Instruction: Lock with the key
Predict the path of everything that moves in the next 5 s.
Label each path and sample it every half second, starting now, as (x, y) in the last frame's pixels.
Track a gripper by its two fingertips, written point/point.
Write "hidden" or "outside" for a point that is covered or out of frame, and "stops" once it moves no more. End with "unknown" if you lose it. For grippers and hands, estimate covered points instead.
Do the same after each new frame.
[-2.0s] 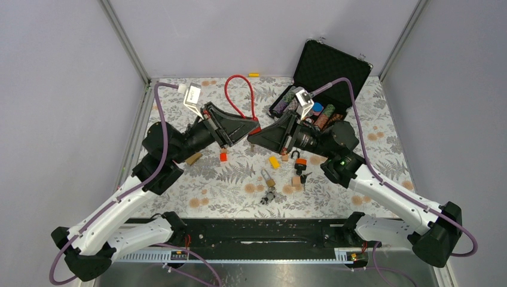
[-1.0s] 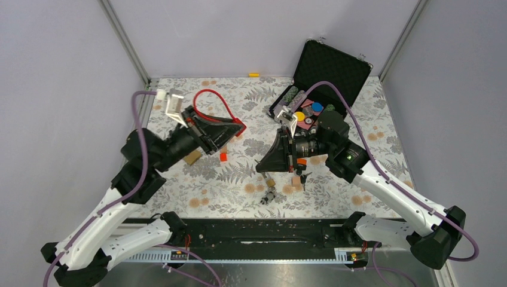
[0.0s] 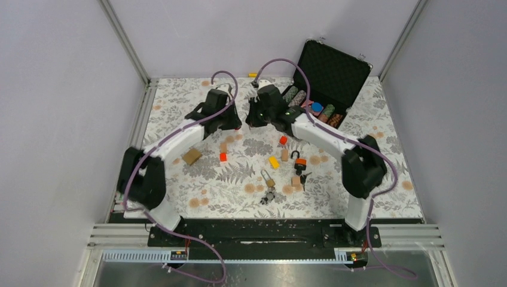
red cable lock: (237, 127) (244, 132) (247, 129) (251, 131) stops
long-shackle brass padlock: (269, 179) (269, 179) (269, 179) (269, 179) (269, 179) hidden (257, 155) (257, 151) hidden (256, 151) (267, 148)
silver keys with figure keychain: (268, 196) (268, 196) (268, 196) (268, 196) (268, 196) (268, 186) (258, 171) (258, 169) stops
robot's left gripper: (237, 123)/(241, 123) (245, 136)/(248, 135) (242, 142)/(249, 139) (230, 147)/(243, 141) (213, 142)/(230, 136) (214, 153)/(231, 148) (238, 158)/(253, 160) (249, 153)/(263, 158) (254, 151)/(260, 152) (256, 153)/(257, 153) (263, 153)/(264, 154)
robot's right gripper: (248, 120)/(248, 120) (256, 133)/(256, 133) (257, 139)/(263, 138) (269, 178)/(284, 173) (265, 185)/(276, 179) (265, 179)/(271, 177) (255, 152)/(263, 152) (254, 146)/(261, 148) (252, 146)/(258, 149) (250, 146)/(265, 153) (275, 146)/(286, 141)

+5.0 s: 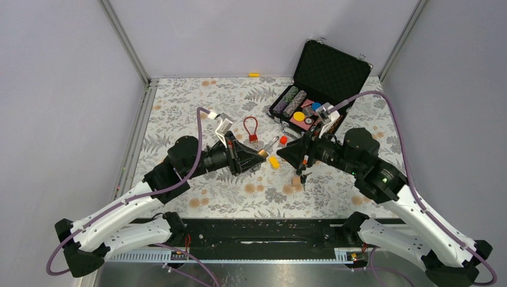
long-shackle brass padlock: (267, 148) (271, 163) (271, 169) (268, 167) (268, 166) (267, 167) (267, 168) (268, 171) (270, 174) stops
silver keys with figure keychain: (255, 166) (257, 179) (257, 182) hidden hidden (253, 181) (252, 180) (256, 180) (256, 187) (259, 193) (260, 193)
robot's left gripper: (264, 156)/(265, 157) (267, 171)/(268, 172) (267, 175)/(268, 177) (267, 164)/(270, 182) (268, 168)/(269, 171) (264, 165)/(265, 172) (268, 170)/(268, 173) (269, 171)/(270, 173) (273, 181)/(273, 183) (266, 163)/(268, 179) (274, 176)/(274, 185)
robot's right gripper: (277, 151)/(287, 144) (279, 161)/(284, 151) (279, 170)/(281, 163) (279, 165)/(279, 165) (278, 165)/(278, 165) (279, 164)/(279, 164) (278, 166)/(278, 166) (272, 166)/(272, 166) (265, 168)/(265, 168) (269, 168)/(269, 168) (265, 170)/(265, 170)

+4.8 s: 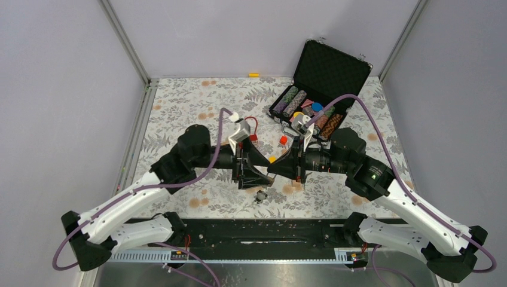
long-shackle brass padlock: (271, 178) (268, 176) (265, 170) (263, 157) (263, 143) (262, 143) (258, 144) (251, 148) (246, 147) (245, 152) (244, 151)
silver keys with figure keychain: (261, 195) (259, 191) (260, 189) hidden hidden hidden (261, 168) (259, 171) (257, 168) stops
robot's left gripper: (271, 165)/(272, 181) (273, 179)/(273, 187) (272, 179)/(272, 181) (272, 161)/(273, 164) (269, 140)/(270, 143) (270, 140)/(270, 142) (267, 140)/(267, 142) (258, 144)/(259, 146) (248, 138)/(250, 139) (245, 144)/(247, 145) (244, 143)/(245, 144)
robot's right gripper: (267, 168)/(267, 168) (264, 170)/(264, 170) (262, 172)/(265, 163) (262, 170)/(270, 154) (259, 160)/(260, 154) (257, 158)/(258, 151) (255, 156)/(255, 156) (252, 163)/(252, 163) (247, 157)/(247, 157) (246, 164)/(246, 164) (246, 163)/(246, 163)

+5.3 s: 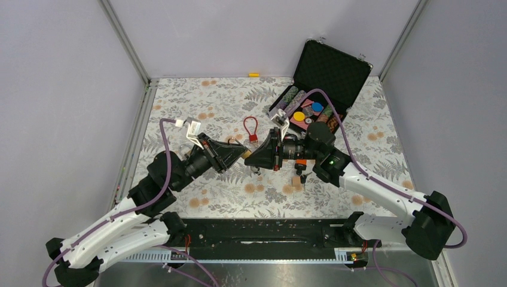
long-shackle brass padlock: (242, 151) (254, 178) (250, 158) (250, 145) (249, 142) (248, 141) (247, 139) (248, 139) (243, 143) (227, 131) (236, 136)
silver keys with figure keychain: (255, 168) (274, 189) (263, 178) (259, 170) (258, 168) (256, 162) (255, 161) (256, 162) (256, 171) (258, 176) (258, 172)
robot's left gripper: (241, 143)/(243, 144) (215, 112)/(215, 112) (226, 125)/(243, 137) (246, 138)/(253, 144) (259, 144)/(260, 144) (257, 141)/(257, 142) (257, 139)/(258, 141) (257, 139)/(257, 140) (254, 147)/(255, 149) (236, 128)/(238, 129) (243, 166)/(245, 165)
robot's right gripper: (246, 162)/(246, 162) (262, 191)/(262, 191) (252, 171)/(252, 171) (249, 160)/(249, 160) (248, 159)/(248, 159) (252, 171)/(252, 160) (249, 159)/(250, 148) (247, 151)/(247, 151) (247, 164)/(247, 164) (248, 170)/(248, 170) (254, 164)/(254, 164)

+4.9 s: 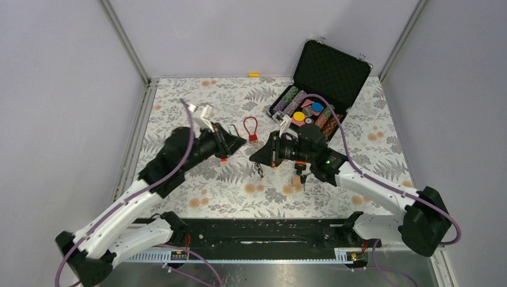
long-shackle brass padlock: (236, 136) hidden (235, 184) stops
silver keys with figure keychain: (259, 168) (254, 189) (246, 189) stops
orange padlock: (299, 161) (299, 161) hidden hidden (299, 161) (297, 160) (287, 148) (263, 147) (261, 146) (261, 148) (265, 152)
black-headed keys: (303, 178) (303, 178) (303, 178) (303, 178) (303, 178) (300, 175) (282, 165) (265, 166) (262, 165) hidden hidden
robot's left gripper: (243, 139)/(245, 140) (240, 182)/(242, 182) (231, 188)/(241, 185) (223, 177)/(238, 174) (218, 166)/(238, 163) (213, 164)/(234, 160) (230, 161)/(248, 161) (253, 157)/(269, 162) (257, 151)/(268, 153) (262, 152)/(266, 153) (259, 156)/(263, 159)
robot's right gripper: (251, 158)/(251, 158) (253, 176)/(253, 176) (243, 179)/(247, 180) (273, 155)/(290, 158) (292, 162)/(309, 164) (295, 160)/(305, 161) (285, 149)/(294, 153) (262, 146)/(271, 151) (259, 145)/(267, 152) (259, 143)/(267, 151) (273, 137)/(287, 137)

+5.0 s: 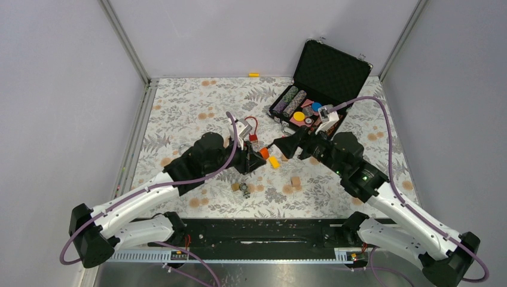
orange padlock: (265, 152) (270, 170) (265, 178) (265, 180) (265, 181) (267, 180) (265, 177) (266, 177) (267, 183) (268, 189) (267, 187)
black-headed keys: hidden hidden hidden hidden hidden (248, 191) (247, 189) (247, 188) (249, 195) (252, 202) (252, 201)
robot's left gripper: (262, 157)/(265, 160) (265, 175)/(266, 180) (260, 181)/(261, 186) (260, 184)/(260, 189) (262, 183)/(262, 188) (265, 181)/(264, 186) (265, 180)/(265, 184) (263, 166)/(265, 180) (266, 172)/(266, 190) (269, 185)/(268, 195) (268, 184)/(268, 187)
robot's right gripper: (275, 140)/(289, 137) (274, 170)/(278, 161) (276, 181)/(278, 172) (278, 184)/(278, 168) (274, 177)/(274, 176) (273, 175)/(273, 174) (266, 171)/(266, 170) (268, 172)/(268, 172) (268, 183)/(268, 182) (265, 182)/(265, 181) (262, 179)/(268, 167)

